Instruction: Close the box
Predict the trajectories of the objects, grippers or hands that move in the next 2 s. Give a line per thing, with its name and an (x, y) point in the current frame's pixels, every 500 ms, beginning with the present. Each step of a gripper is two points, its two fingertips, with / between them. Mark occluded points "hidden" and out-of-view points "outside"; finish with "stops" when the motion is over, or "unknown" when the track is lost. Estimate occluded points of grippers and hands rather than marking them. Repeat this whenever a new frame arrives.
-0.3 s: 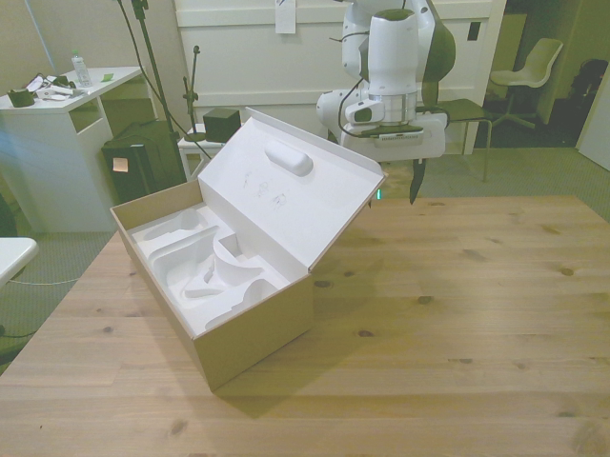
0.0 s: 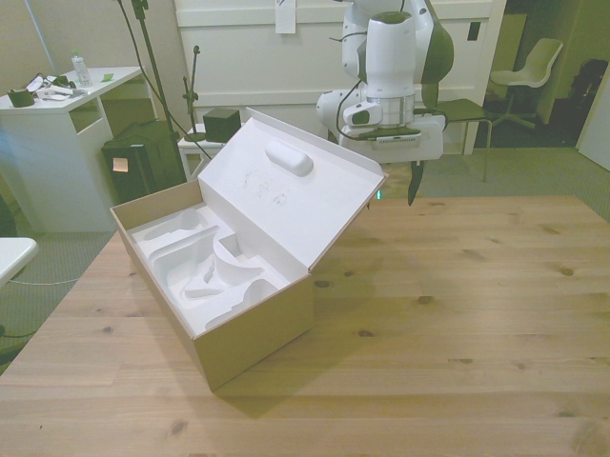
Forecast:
cardboard box lid: (287, 183) (287, 183) (265, 175) (228, 216) (203, 248)
robot gripper: (368, 209)/(410, 206) (335, 174)/(385, 171) (254, 133)/(301, 129) (232, 135)/(276, 129) (227, 142)/(271, 135)

